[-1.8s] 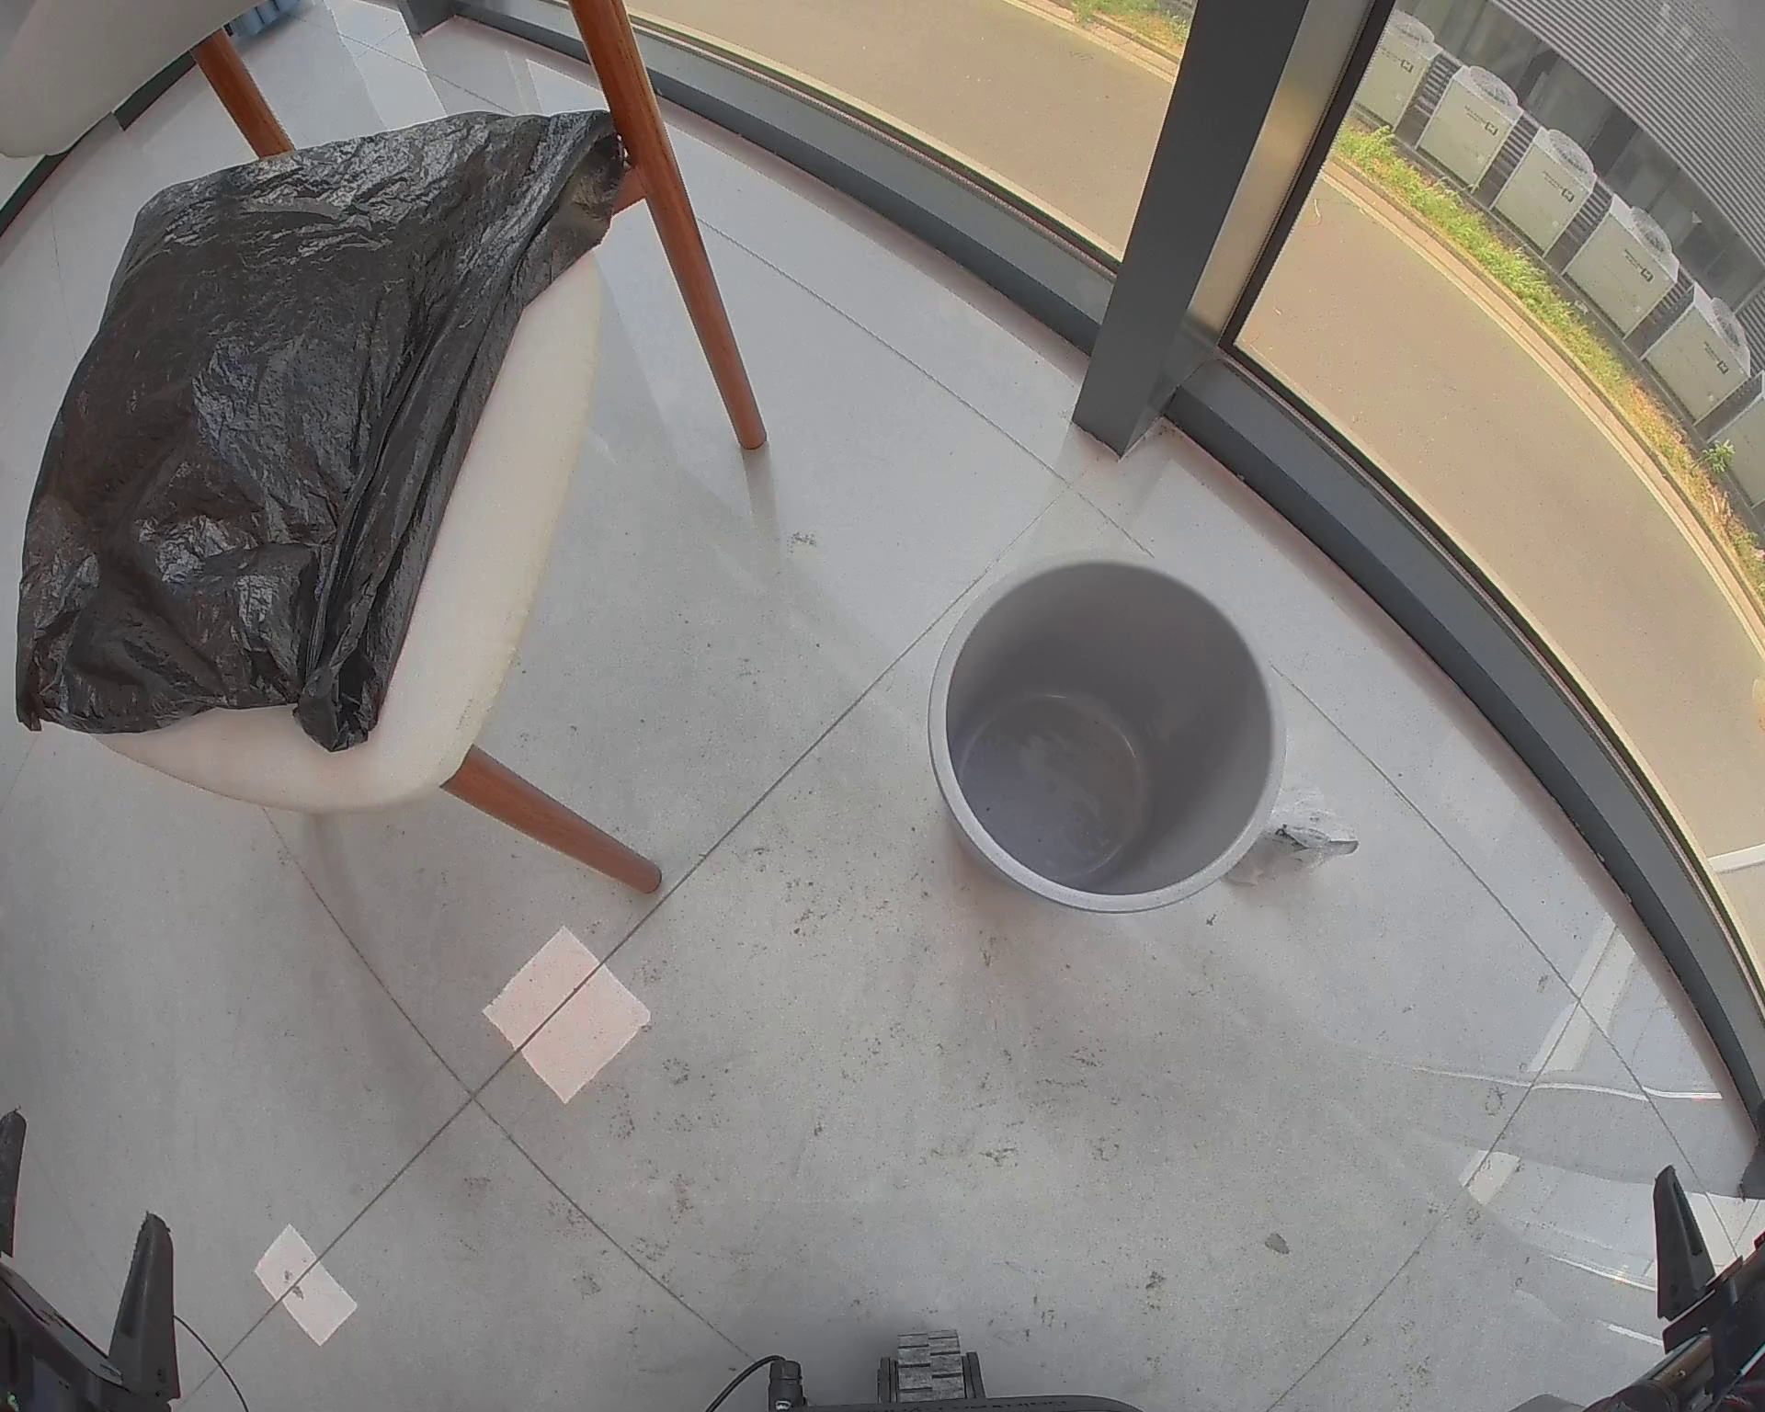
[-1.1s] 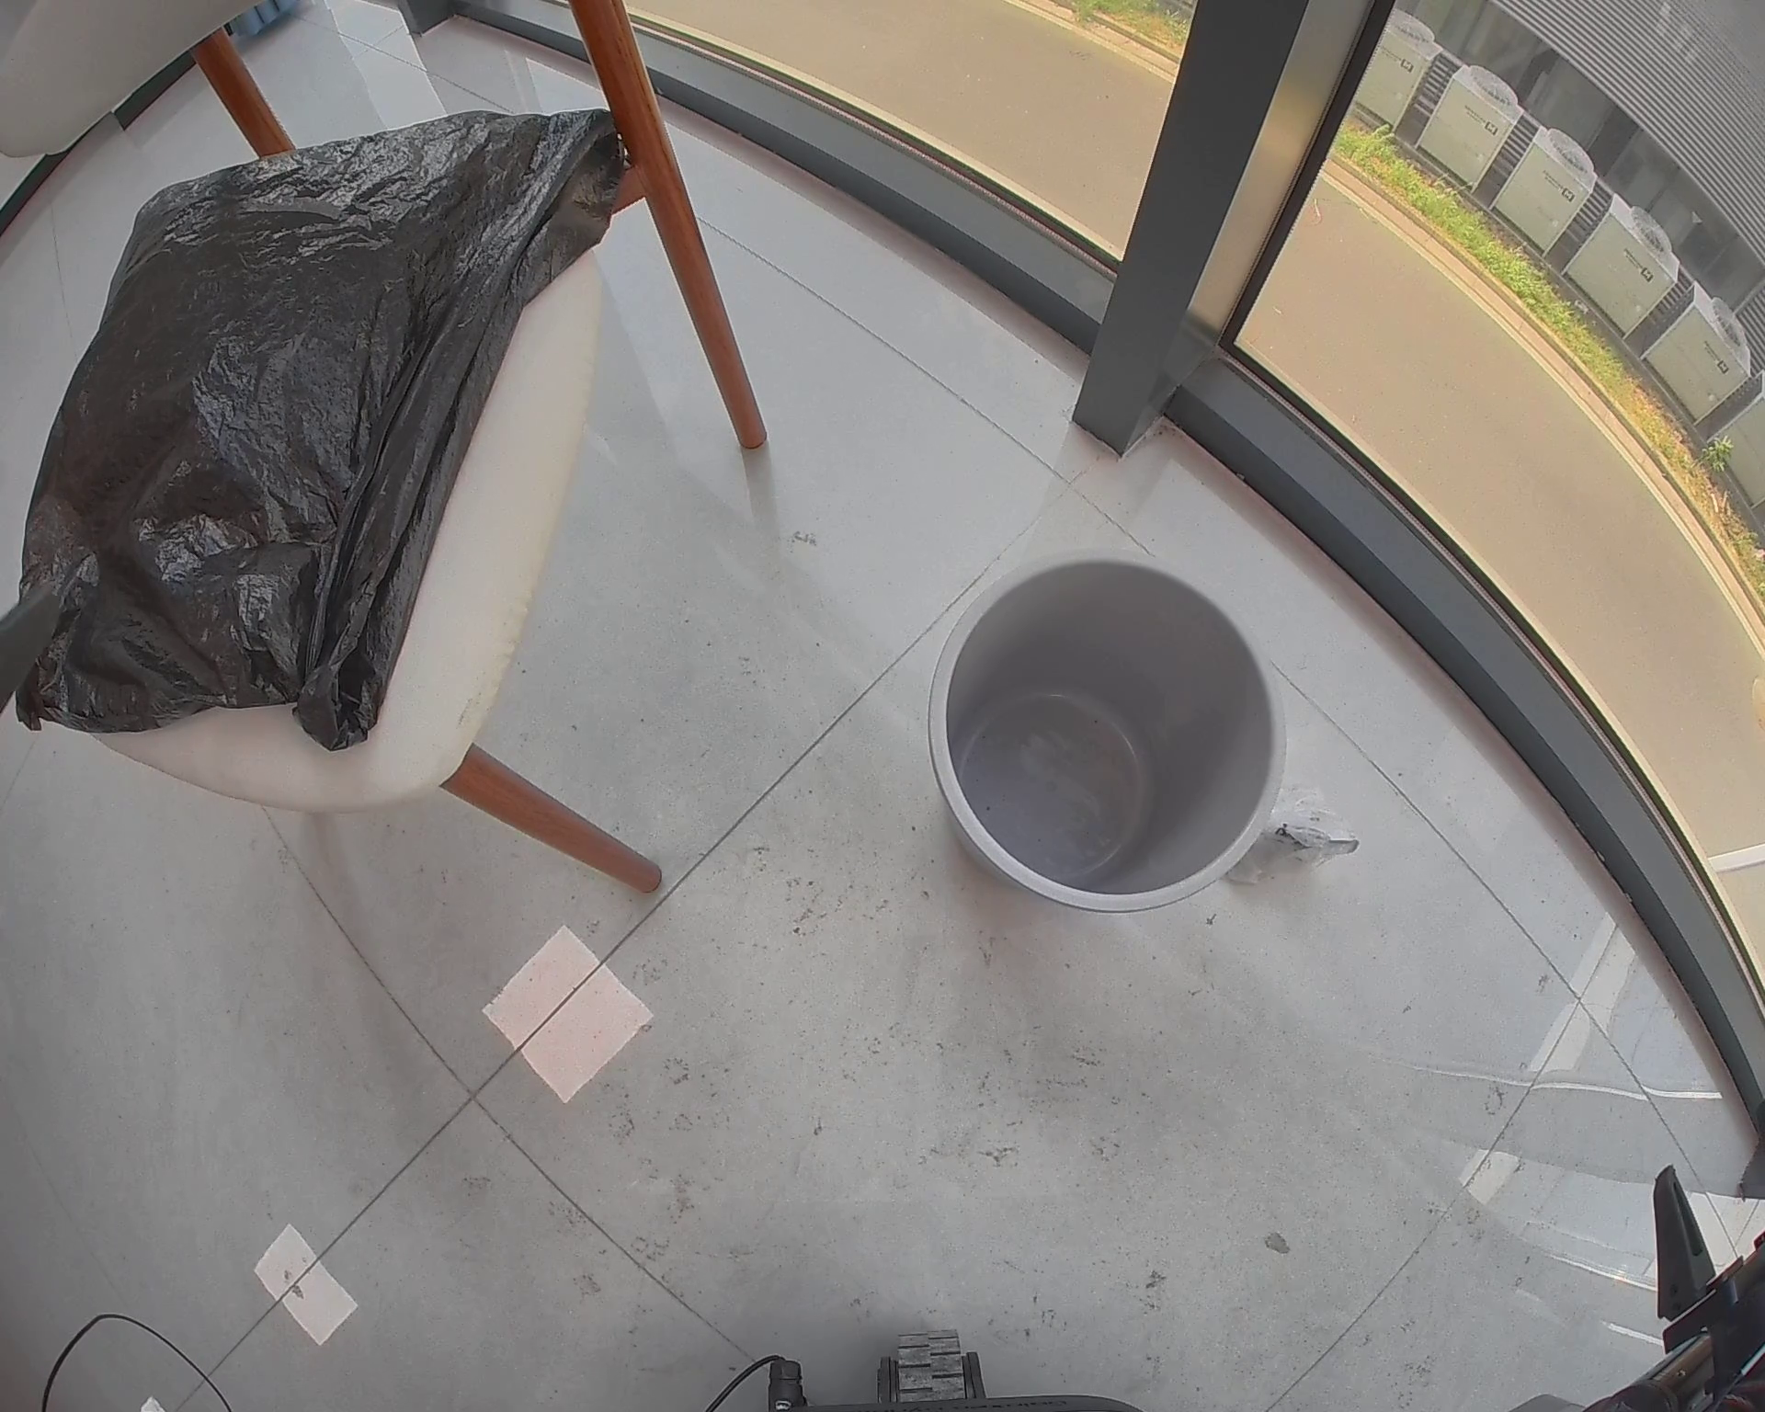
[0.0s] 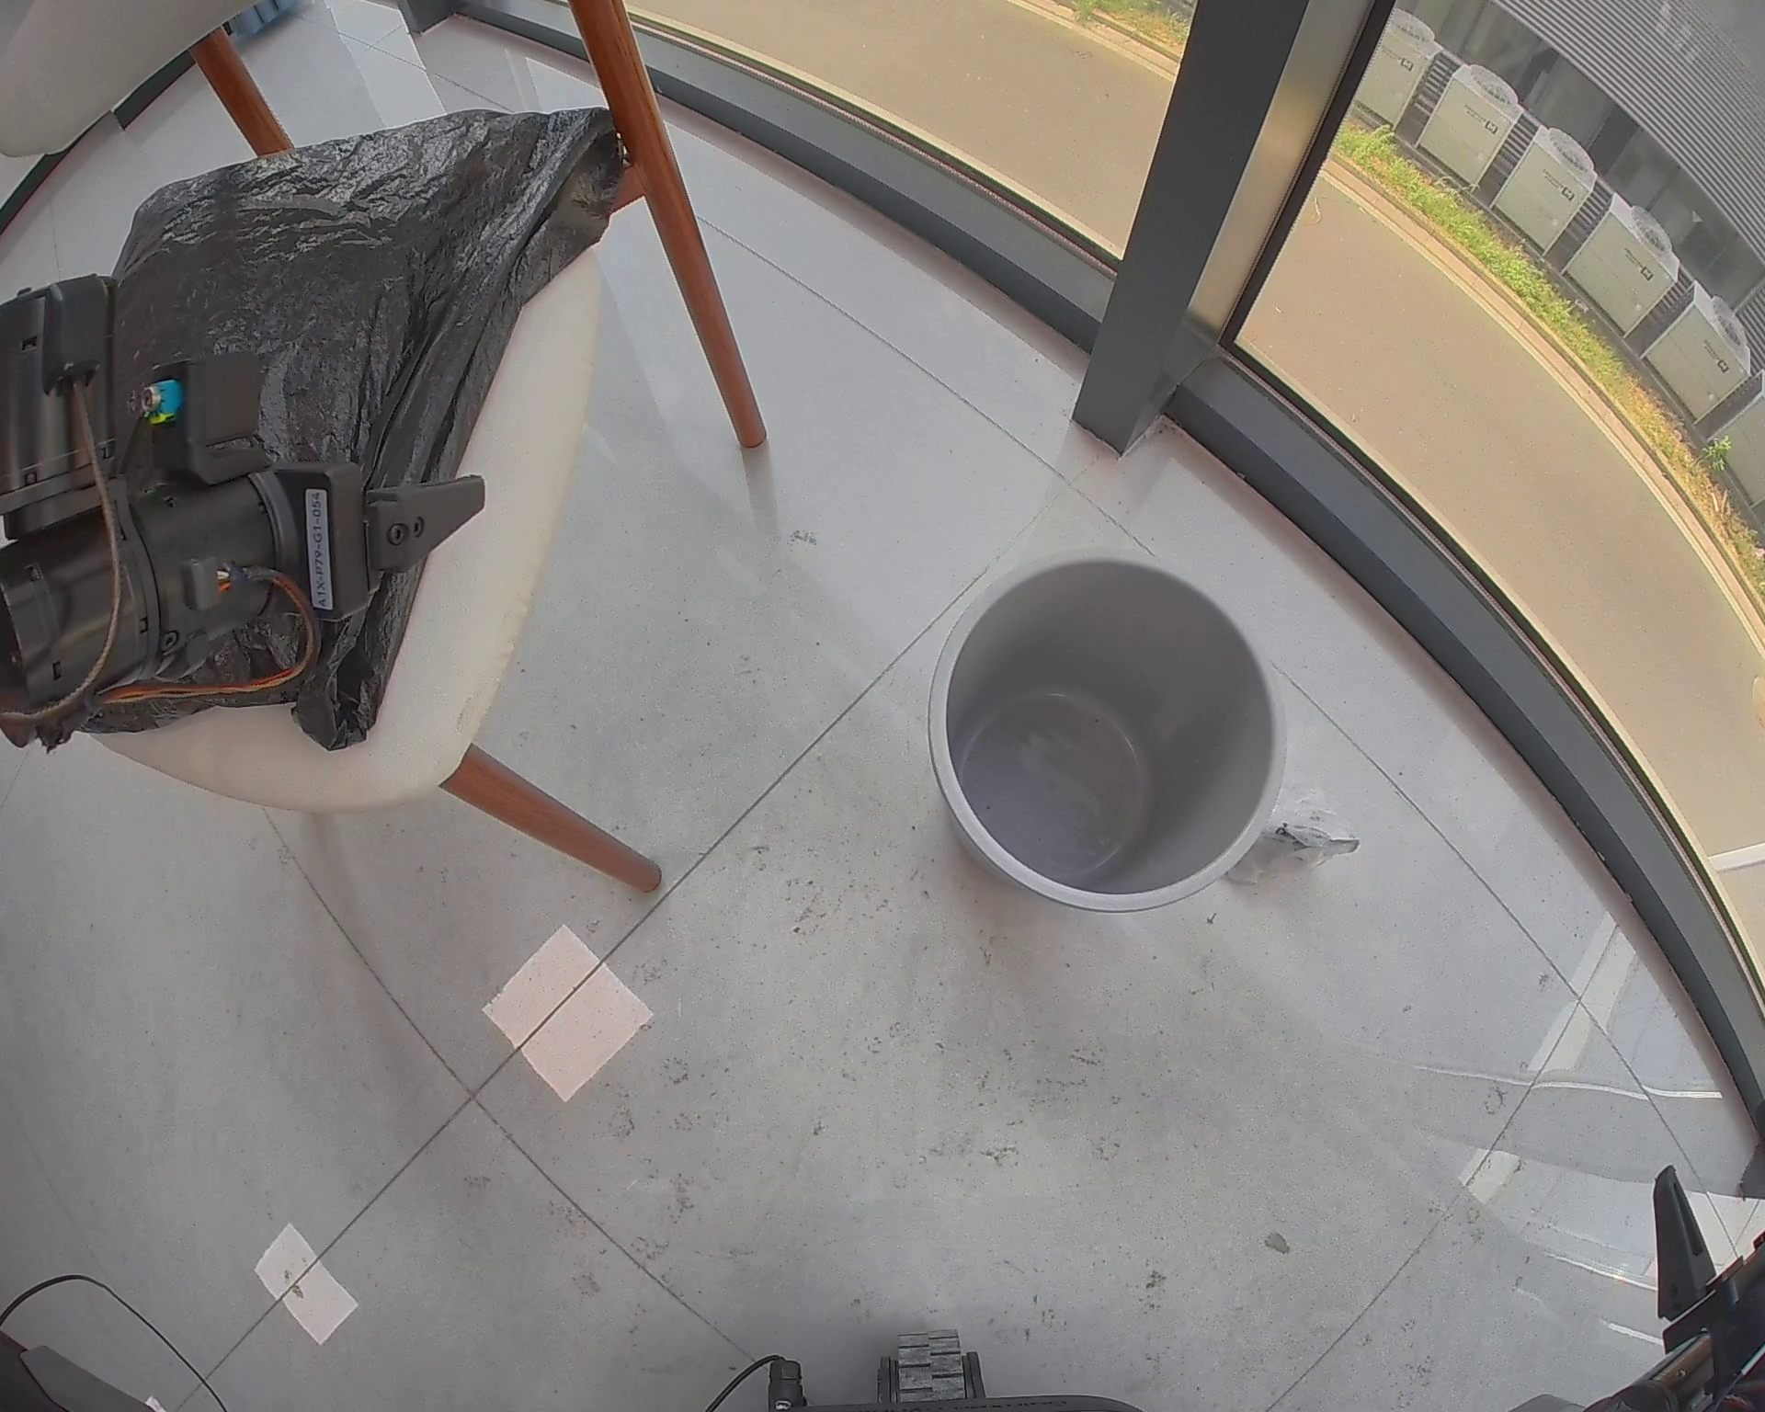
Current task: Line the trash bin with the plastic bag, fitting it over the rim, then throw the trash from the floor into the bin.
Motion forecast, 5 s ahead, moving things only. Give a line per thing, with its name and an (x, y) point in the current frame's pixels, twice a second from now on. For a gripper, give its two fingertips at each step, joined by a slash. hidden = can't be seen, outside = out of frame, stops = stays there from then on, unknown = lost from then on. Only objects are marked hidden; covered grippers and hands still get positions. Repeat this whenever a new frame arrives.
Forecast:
black plastic bag: (298, 419) (294, 414) (272, 401) (239, 403) (276, 517) (301, 797) (323, 849) (457, 717) (615, 598) (607, 563) (593, 545)
robot's left gripper: (323, 492)/(477, 498) (402, 524)/(414, 524) (284, 508)/(290, 507) (164, 479)/(165, 474) outside outside outside (158, 205)/(130, 198) (622, 79)/(606, 66) (545, 45)/(528, 31) outside

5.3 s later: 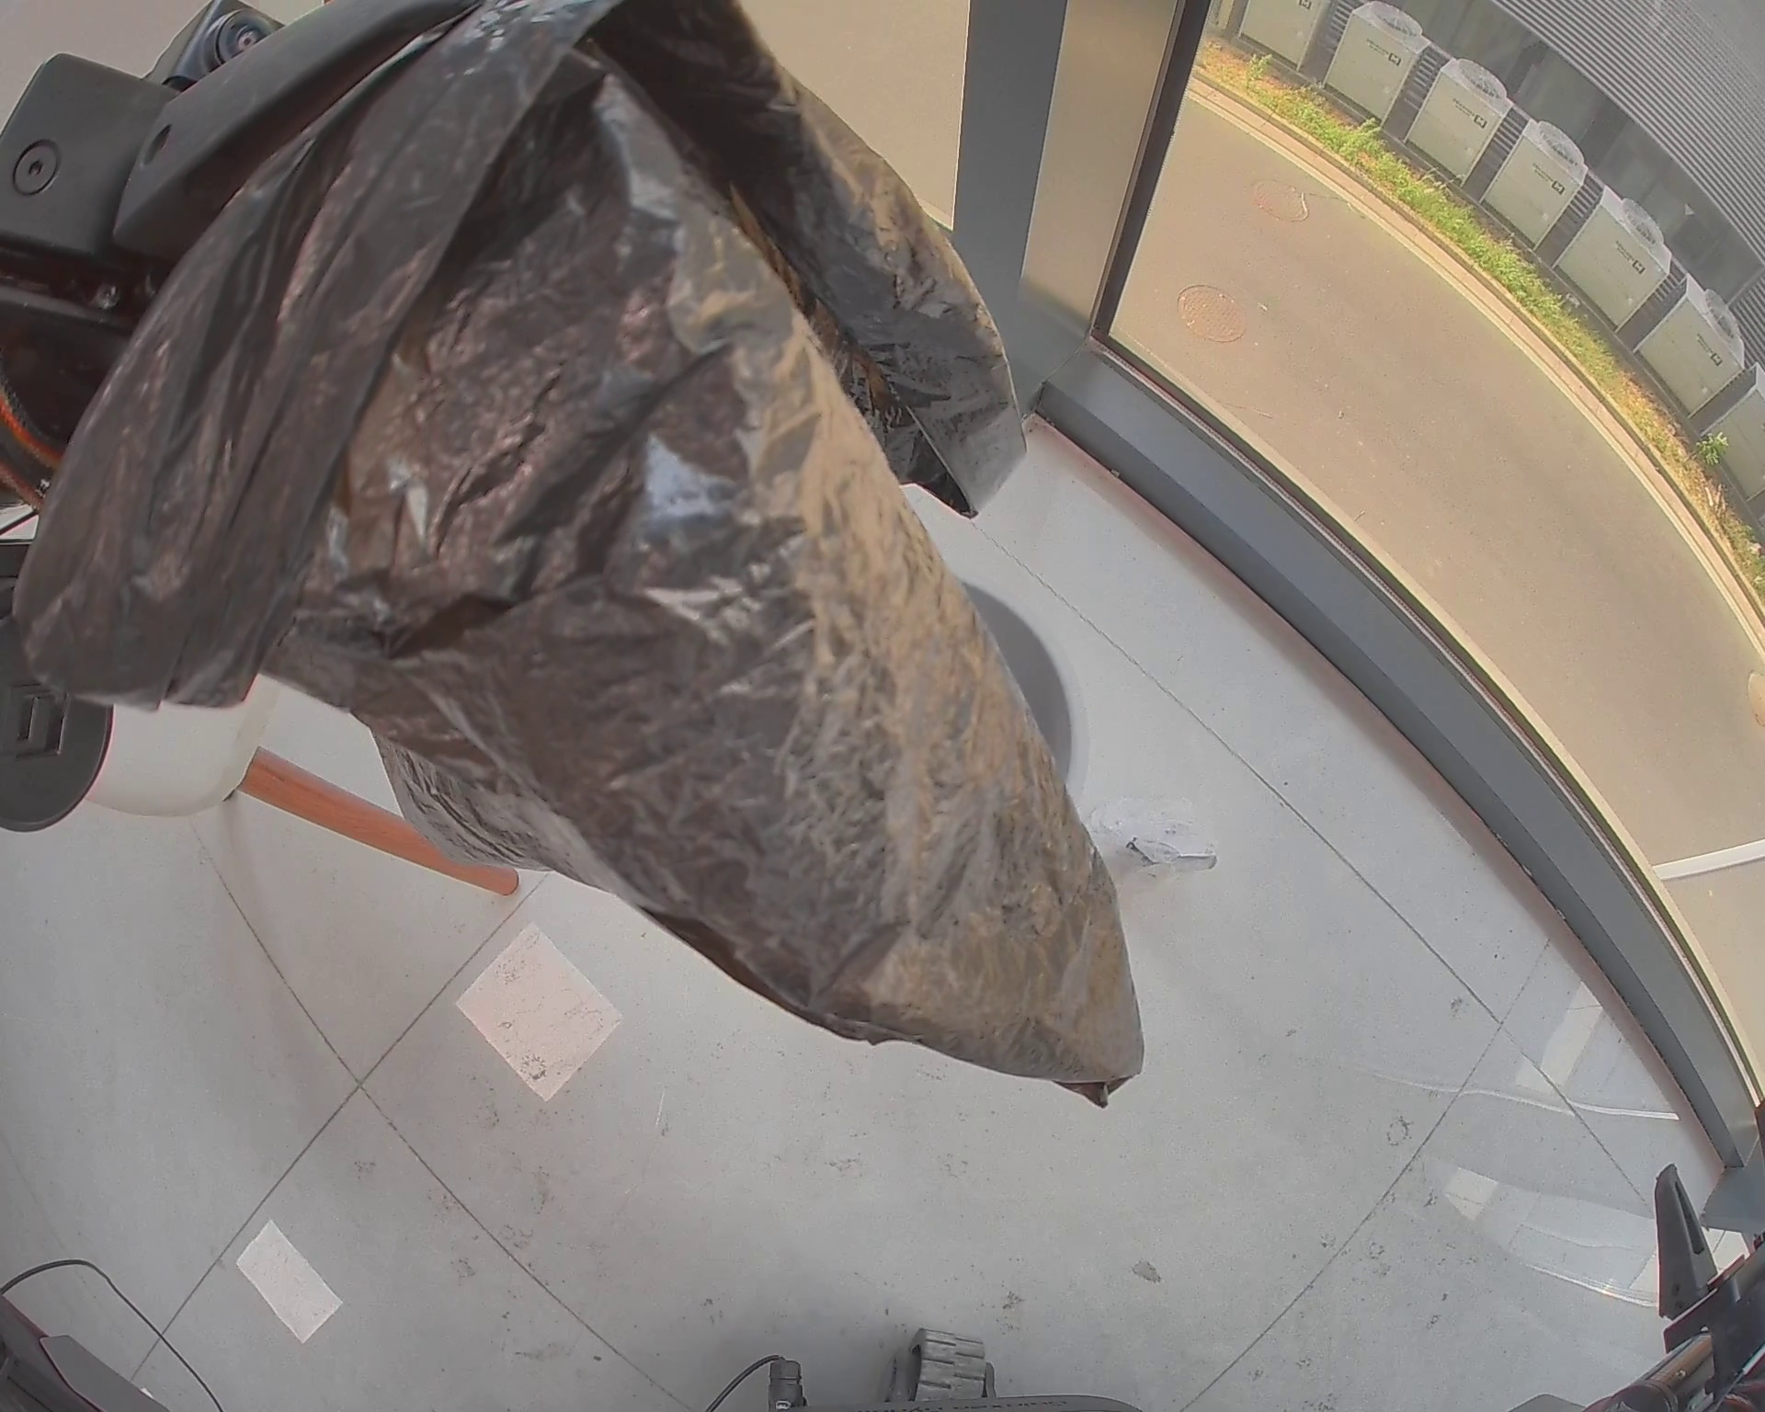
black plastic bag: (612, 538) (731, 496) (932, 524) (979, 582) (1026, 640) (988, 677) (951, 715) (950, 719) (958, 715) (976, 721) (1031, 768)
robot's left gripper: outside outside (1000, 122)/(992, 111) (1154, 251)/(1150, 244) (1165, 418)/(1162, 413) (1129, 493)/(1127, 489) (1076, 596)/(1074, 597) (1094, 372)/(1090, 373) (1083, 452)/(1079, 452) (1086, 453)/(1082, 453) (1291, 603)/(1288, 605)

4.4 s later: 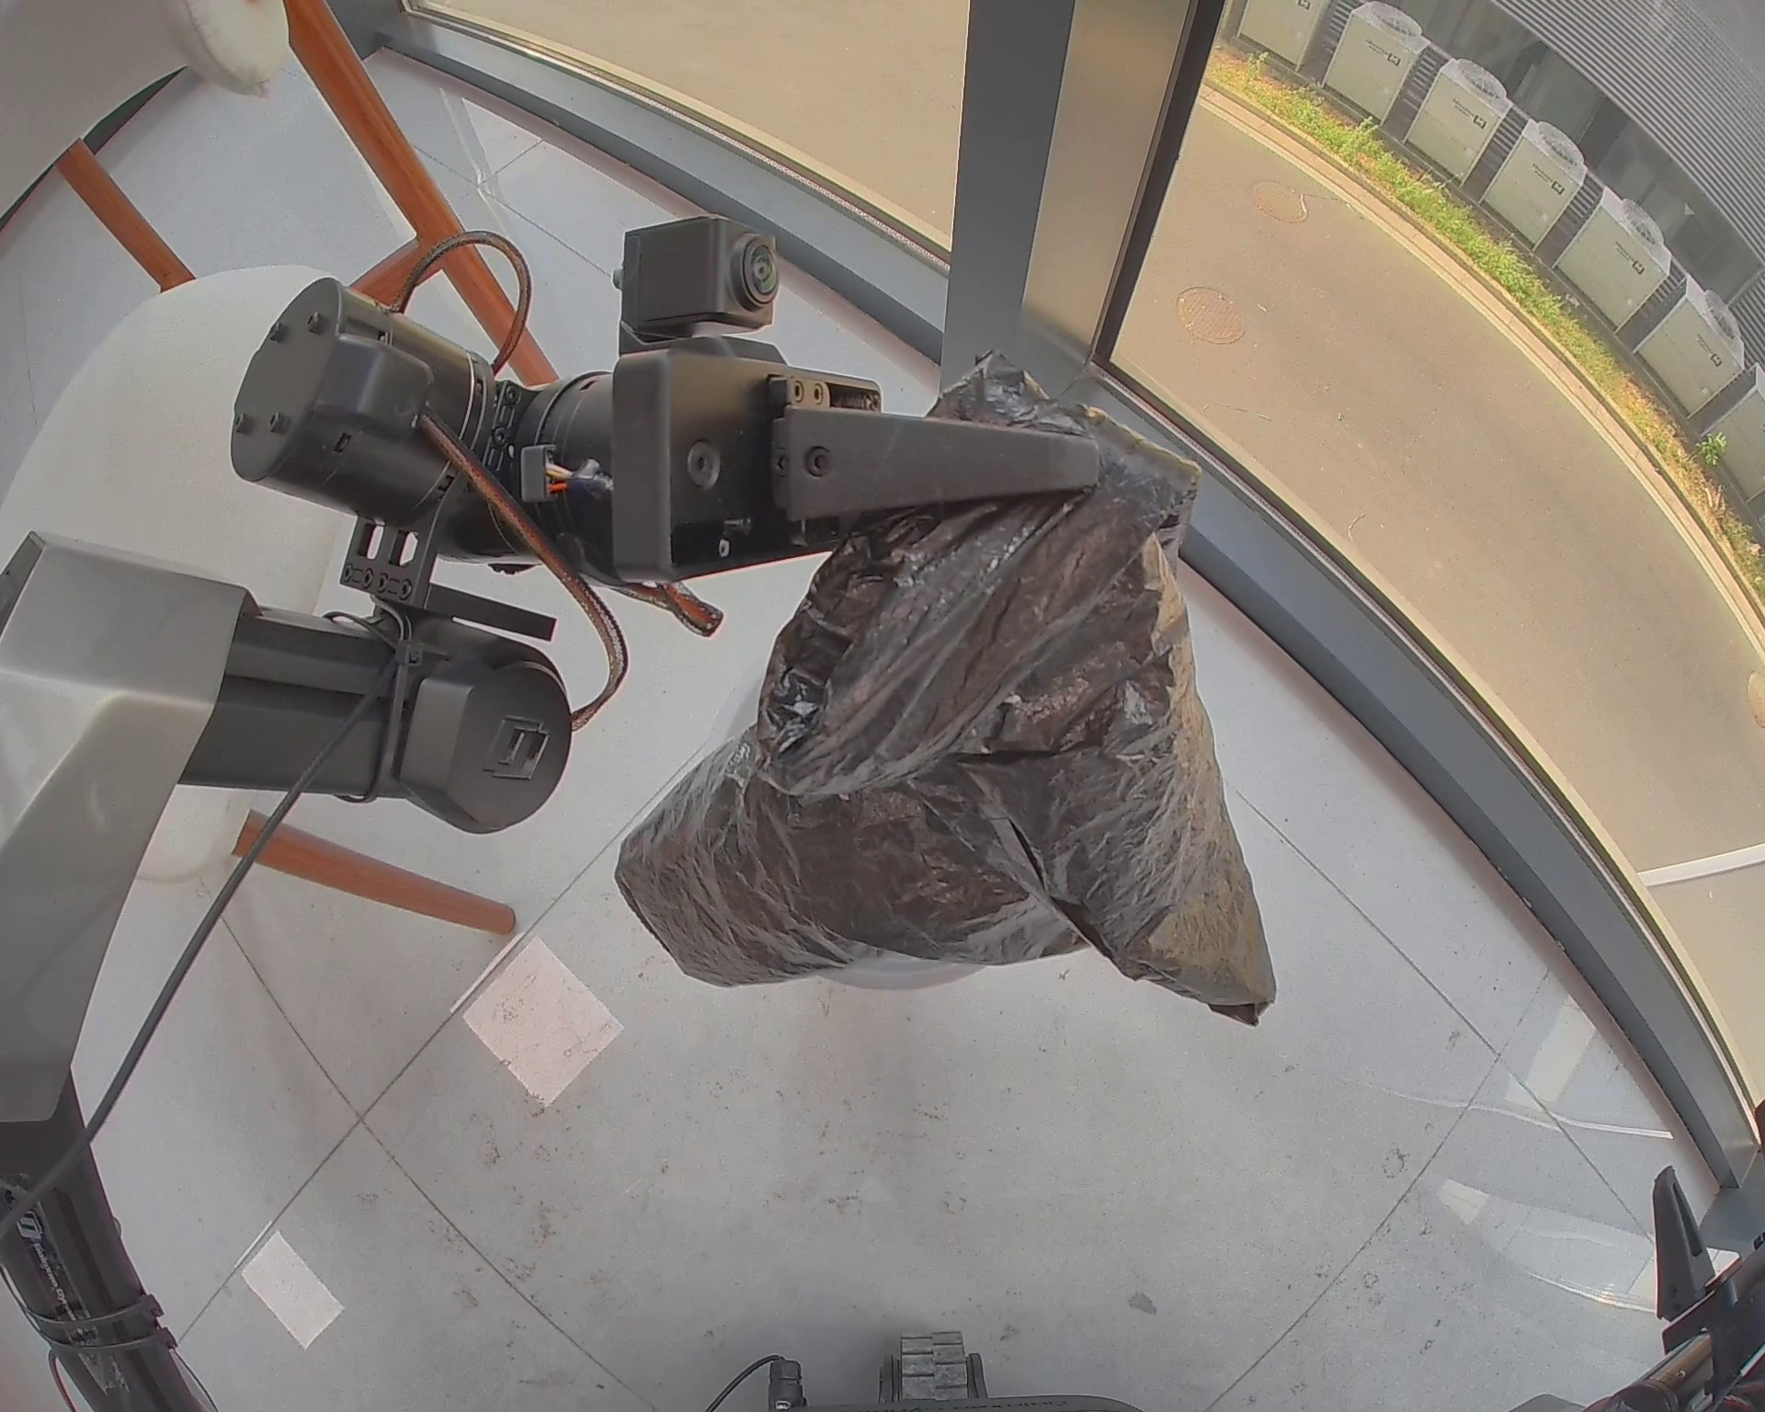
black plastic bag: (965, 712) (1020, 758) (1076, 805) (1125, 816) (1089, 838) (1172, 971) (1022, 971) (863, 952) (761, 899) (774, 868) (798, 887)
robot's left gripper: (1082, 449)/(1078, 448) (1259, 579)/(1257, 580) (1299, 665)/(1297, 667) (1328, 645)/(1326, 647) (1294, 697)/(1293, 699) (1370, 942)/(1368, 949) (1100, 917)/(1097, 923) (739, 854)/(734, 858) (582, 636)/(579, 640) (647, 471)/(647, 472) (767, 553)/(770, 551)

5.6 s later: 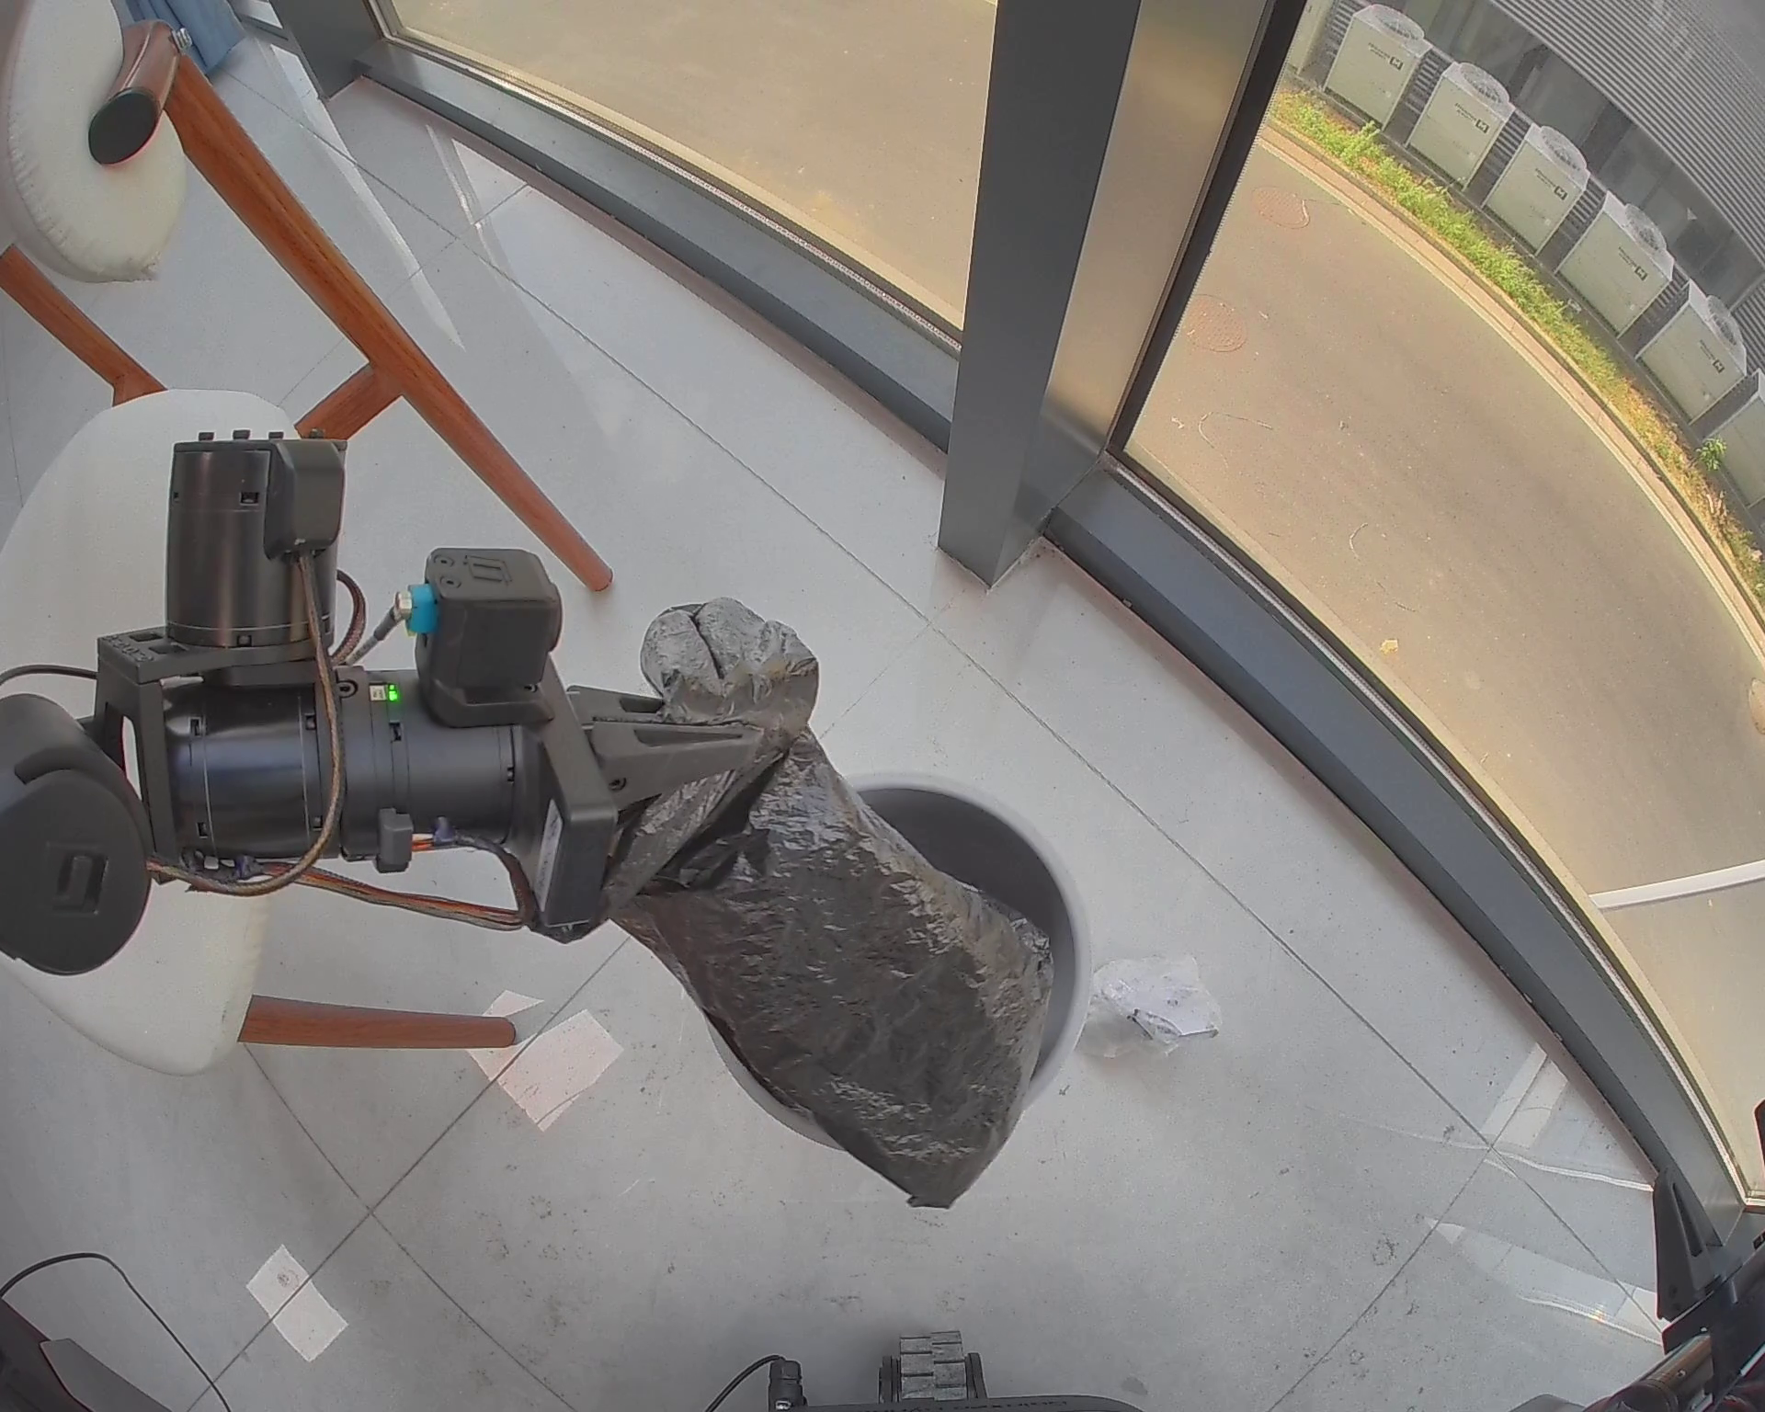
black plastic bag: (827, 910) (750, 882) (788, 906) (829, 938) (839, 914) (856, 906) (874, 898) (866, 897) (852, 899) (841, 871) (859, 882)
robot's left gripper: (747, 735)/(752, 743) (630, 634)/(634, 642) (701, 684)/(704, 691) (810, 730)/(813, 737) (813, 684)/(817, 691) (842, 669)/(848, 677) (846, 713)/(851, 721) (832, 748)/(837, 756) (829, 767)/(834, 775) (830, 787)/(835, 795) (845, 816)/(850, 825)
robot's right gripper: (1666, 1174)/(1758, 1114) (1666, 1174)/(1758, 1114) (1667, 1173)/(1759, 1114) (1667, 1173)/(1759, 1114) (1666, 1174)/(1758, 1114) outside (1587, 958)/(1602, 922) (1071, 1067)/(1076, 1065) (891, 1096)/(896, 1094) (825, 907)/(831, 907) (861, 939)/(900, 936)

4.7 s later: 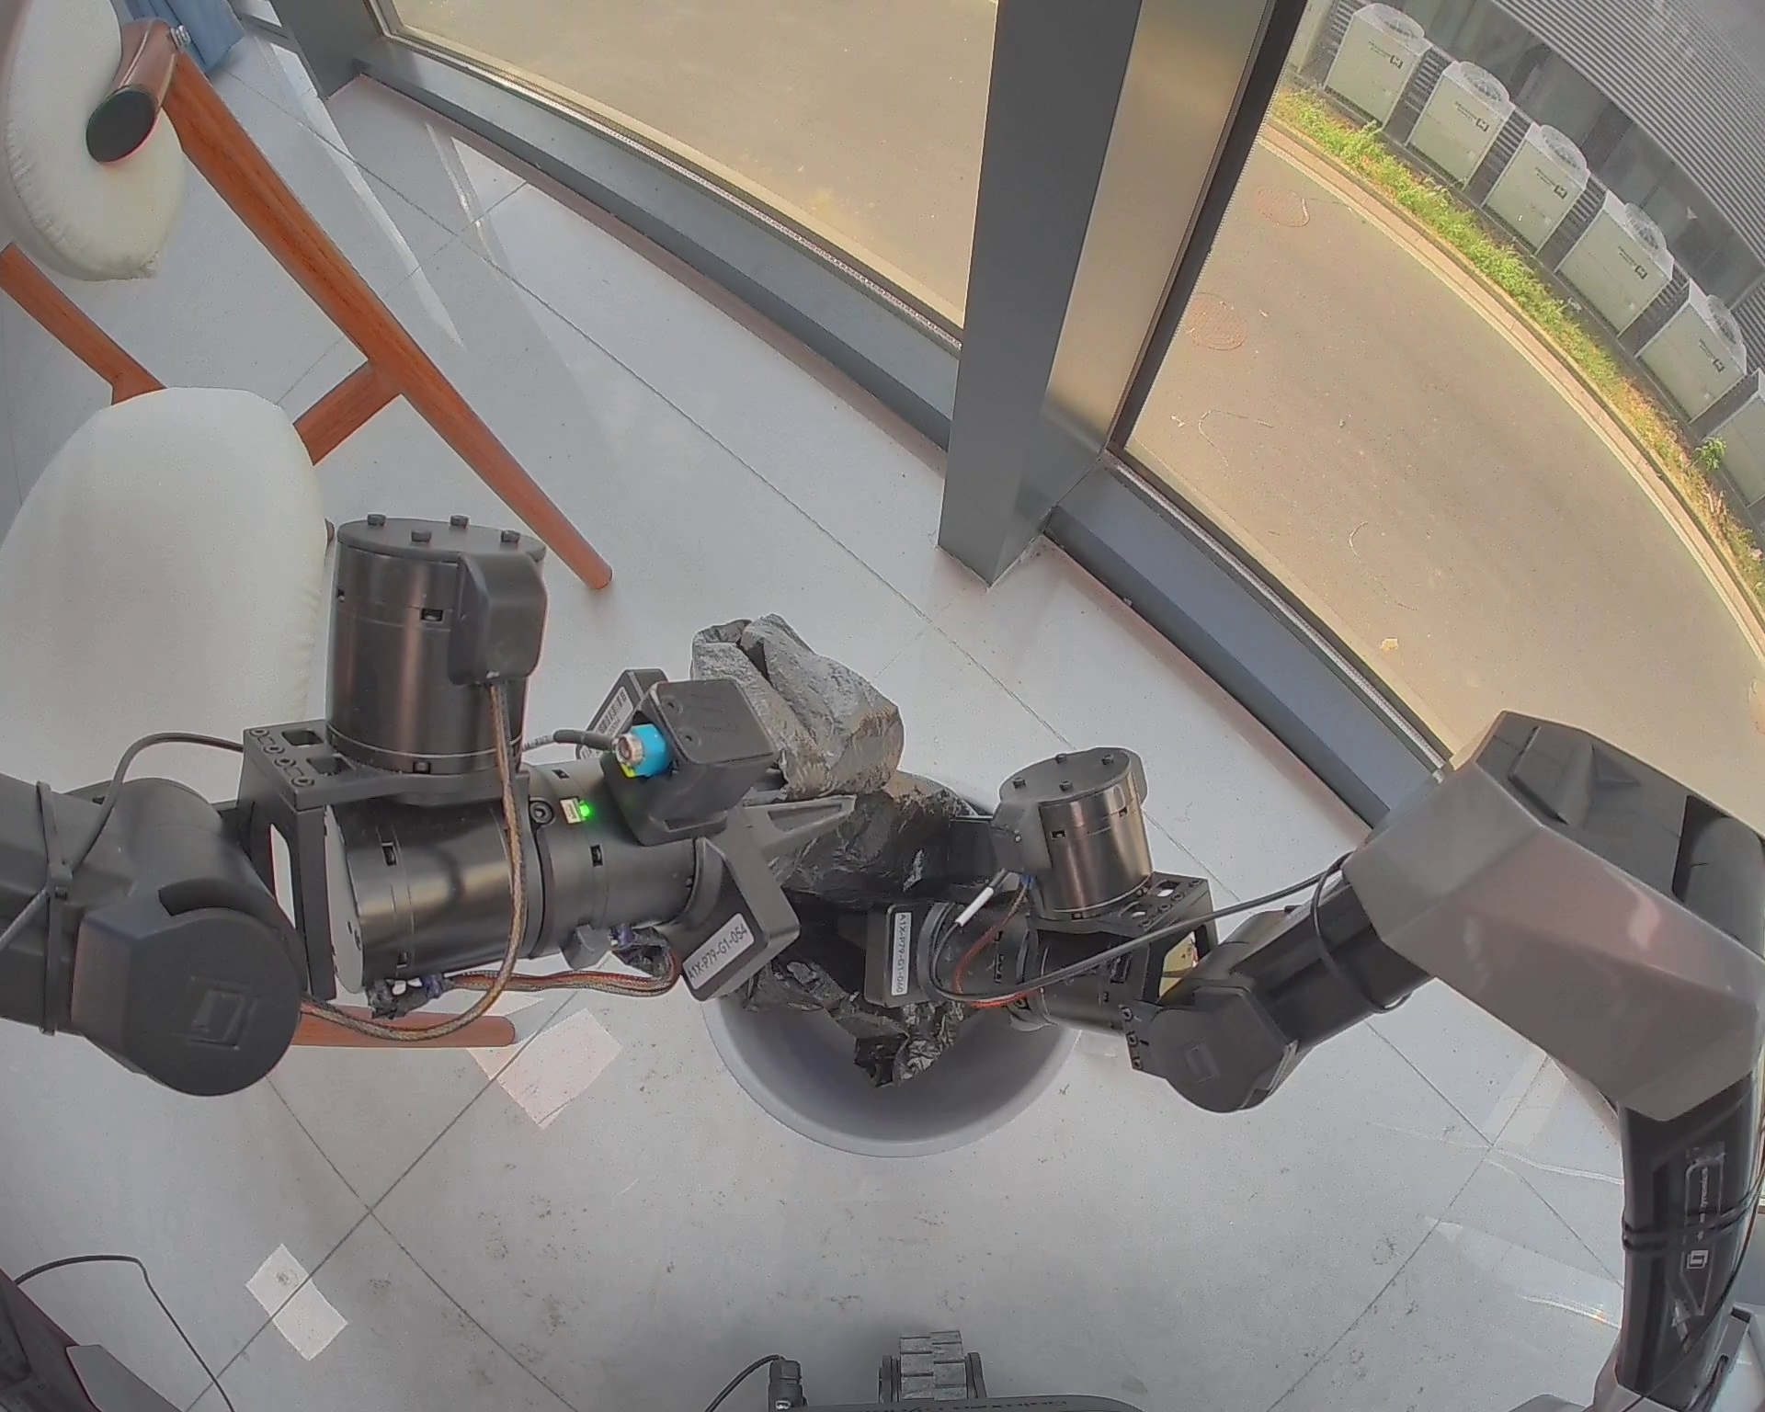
black plastic bag: (841, 860) (871, 896) (896, 963) (872, 1065) (808, 1120) (765, 1112) (761, 1075) (758, 1073) (756, 1070) (860, 1048) (927, 1064)
robot's left gripper: (837, 800)/(842, 808) (854, 834)/(858, 841) (990, 1039)/(992, 1048) (912, 1336)/(909, 1344) outside (631, 1362)/(631, 1369) (634, 1323)/(634, 1330) (631, 1323)/(631, 1330) (645, 1311)/(645, 1319) (719, 1267)/(720, 1275) (858, 1312)/(858, 1319)
robot's right gripper: (842, 928)/(847, 928) (856, 995)/(986, 974) (1164, 804)/(1274, 818) (1021, 919)/(1155, 897) (948, 1000)/(1088, 965) (885, 1063)/(1030, 1017) (861, 1115)/(1009, 1084) (767, 1040)/(911, 1036) (875, 969)/(882, 970) (1048, 1002)/(1055, 1002) (1112, 1075)/(1119, 1074)

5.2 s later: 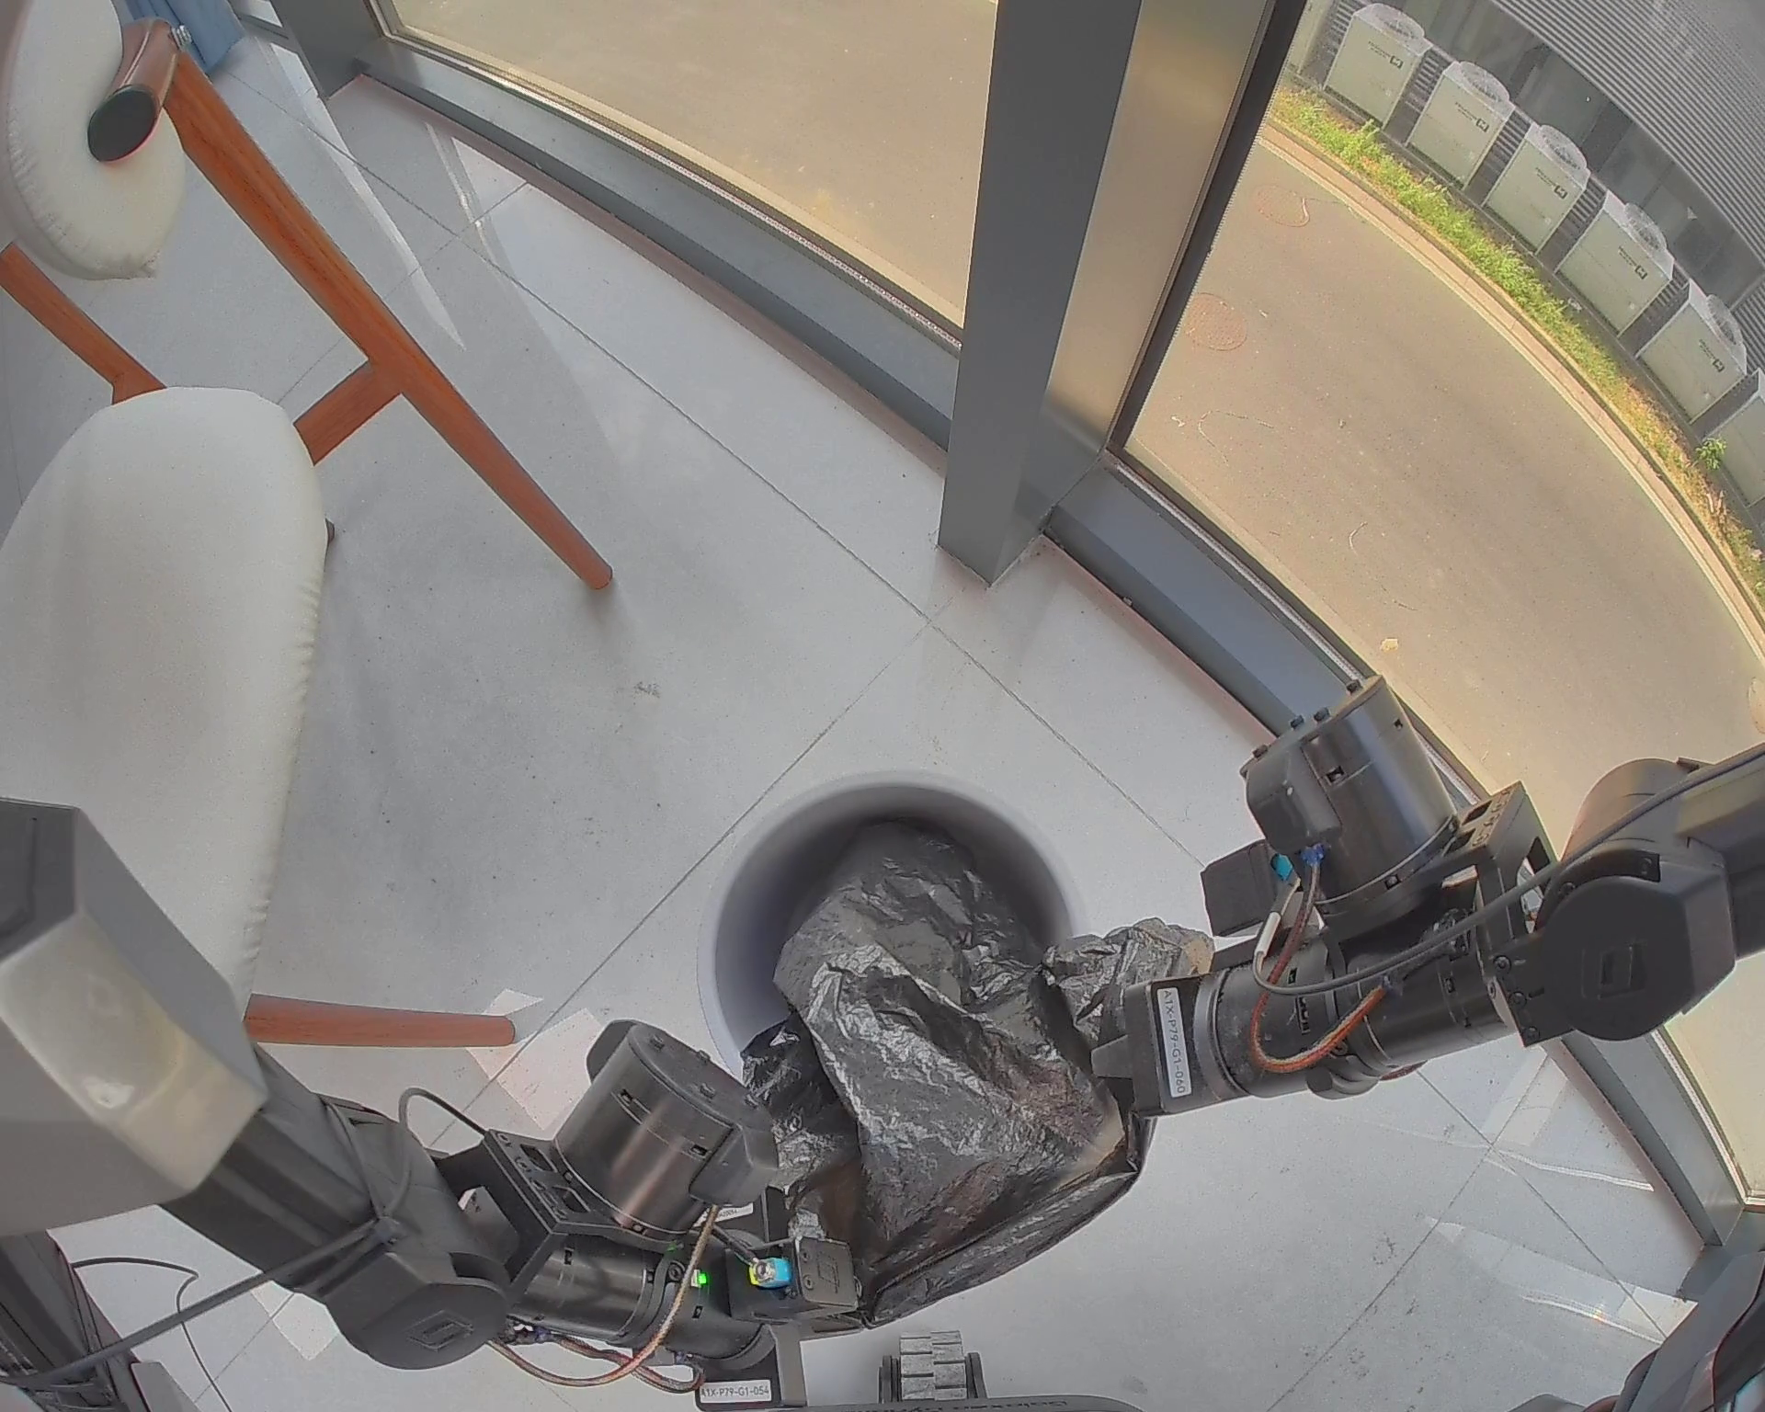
black plastic bag: (954, 1070) (949, 1042) (968, 1026) (974, 1025) (976, 1021) (985, 1015) (985, 1012) (985, 1010) (950, 1019) (923, 985) (921, 954)
robot's left gripper: (856, 1317)/(857, 1324) (834, 1227)/(870, 1376) (951, 1120)/(1020, 1267) (981, 1212)/(994, 1238) (972, 1161)/(976, 1167) (1013, 1070)/(1100, 1215) (1040, 1084)/(1127, 1219) (1058, 1150)/(1062, 1157) (896, 1006)/(901, 1012) (804, 885)/(811, 890) (800, 767)/(806, 771)
robot's right gripper: (1103, 1068)/(1110, 1067) (1080, 1019)/(1087, 1018) (1074, 1022)/(1082, 1021) (1074, 1018)/(1081, 1018) (1082, 1010)/(1089, 1010) (1088, 1008)/(1095, 1007) (1089, 1006)/(1096, 1005) (1096, 1002)/(1103, 1002) (1091, 958)/(1098, 958) (1033, 838)/(1040, 839) (962, 725)/(1017, 736)

